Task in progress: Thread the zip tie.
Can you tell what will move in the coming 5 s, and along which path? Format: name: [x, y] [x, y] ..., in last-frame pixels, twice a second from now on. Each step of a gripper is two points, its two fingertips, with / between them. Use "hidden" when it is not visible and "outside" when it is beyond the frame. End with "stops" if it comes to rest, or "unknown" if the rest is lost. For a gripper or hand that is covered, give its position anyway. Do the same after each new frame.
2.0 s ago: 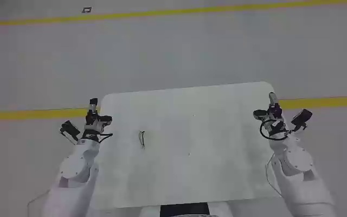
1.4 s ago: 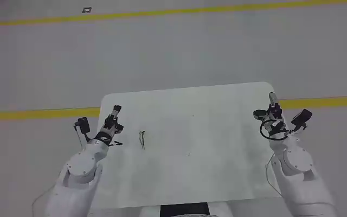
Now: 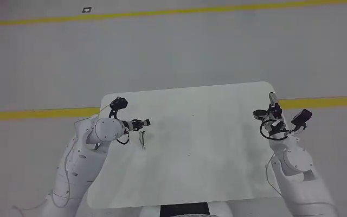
robot's left gripper: [122, 124]/[148, 118] [122, 124]/[148, 120] [120, 129]/[148, 129] [118, 129]/[147, 131] [120, 127]/[149, 130] [122, 127]/[151, 130] [125, 130]/[153, 132] [125, 129]/[153, 131] [125, 128]/[152, 129] [134, 129]/[145, 130] [139, 132]/[144, 132]

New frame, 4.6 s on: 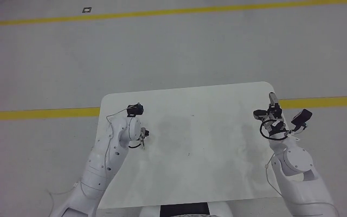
robot's left gripper: [135, 130]/[144, 130] [140, 132]/[144, 132] [138, 133]/[145, 133] [139, 133]/[145, 133] [140, 132]/[145, 133] [142, 133]/[142, 133] [141, 132]/[142, 132] [141, 132]/[141, 132] [141, 128]/[141, 128] [142, 125]/[142, 126] [140, 126]/[145, 126]

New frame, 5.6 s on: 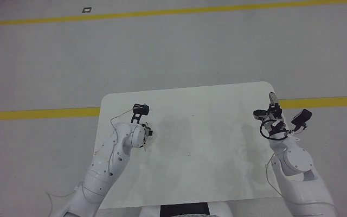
black zip tie: [143, 136] [143, 136] [143, 136] [143, 136] [143, 136] [142, 135] [142, 135] [142, 134] [144, 132] [143, 128] [137, 111]
robot's left gripper: [140, 126]/[148, 127] [143, 127]/[146, 127] [142, 126]/[146, 127] [143, 126]/[146, 127] [144, 126]/[144, 126] [141, 127]/[141, 127] [142, 129]/[143, 129] [141, 128]/[141, 128] [147, 128]/[147, 128] [147, 127]/[147, 127] [139, 104]/[139, 104]

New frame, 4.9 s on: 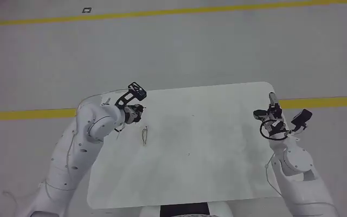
black zip tie: [136, 112] [140, 108] [144, 106] [147, 106] [151, 107] stops
robot's left gripper: [139, 108]/[140, 108] [143, 102]/[143, 102] [147, 100]/[148, 100] [148, 100]/[148, 101] [155, 100]/[155, 100] [156, 102]/[156, 103] stops
robot's right gripper: [273, 91]/[257, 110] [268, 88]/[253, 108] [205, 99]/[210, 119] [196, 104]/[202, 124] [175, 110]/[181, 132] [171, 106]/[177, 130] [169, 104]/[174, 128] [169, 101]/[172, 125] [165, 100]/[166, 117] [163, 100]/[164, 109] [159, 101]/[160, 108]

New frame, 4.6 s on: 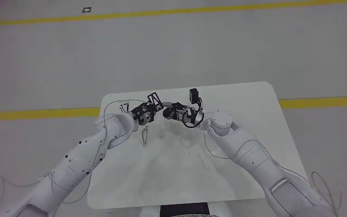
black zip tie: [152, 109] [152, 109] [152, 109] [153, 109] [156, 108] [164, 106] [169, 106] [169, 107] [166, 110] [162, 114] [159, 118]
robot's left gripper: [154, 103]/[154, 103] [154, 103]/[154, 103] [154, 103]/[154, 103] [154, 103]/[154, 103] [150, 96]/[158, 111] [144, 91]/[160, 118] [134, 94]/[155, 112] [138, 99]/[155, 107] [137, 106]/[148, 103] [143, 116]/[143, 104] [145, 118]/[142, 104]
robot's right gripper: [162, 100]/[163, 109] [159, 103]/[160, 107] [159, 103]/[159, 105] [159, 104]/[159, 104] [162, 103]/[162, 103] [165, 102]/[165, 102] [174, 102]/[174, 103] [175, 103]/[175, 103] [174, 104]/[174, 104] [172, 109]/[172, 109] [169, 111]/[168, 112]

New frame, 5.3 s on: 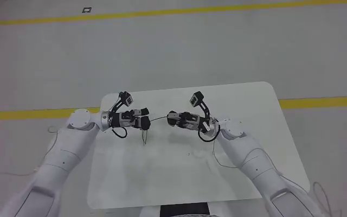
robot's left gripper: [148, 121]/[145, 107] [155, 125]/[149, 109] [156, 125]/[151, 110] [155, 125]/[149, 109] [156, 126]/[150, 110] [158, 123]/[155, 114] [158, 121]/[156, 115] [158, 121]/[157, 116] [158, 122]/[158, 118] stops
robot's right gripper: [166, 113]/[166, 113] [161, 115]/[160, 115] [160, 115]/[160, 115] [162, 113]/[161, 113] [158, 114]/[158, 114] [159, 116]/[159, 116] stops

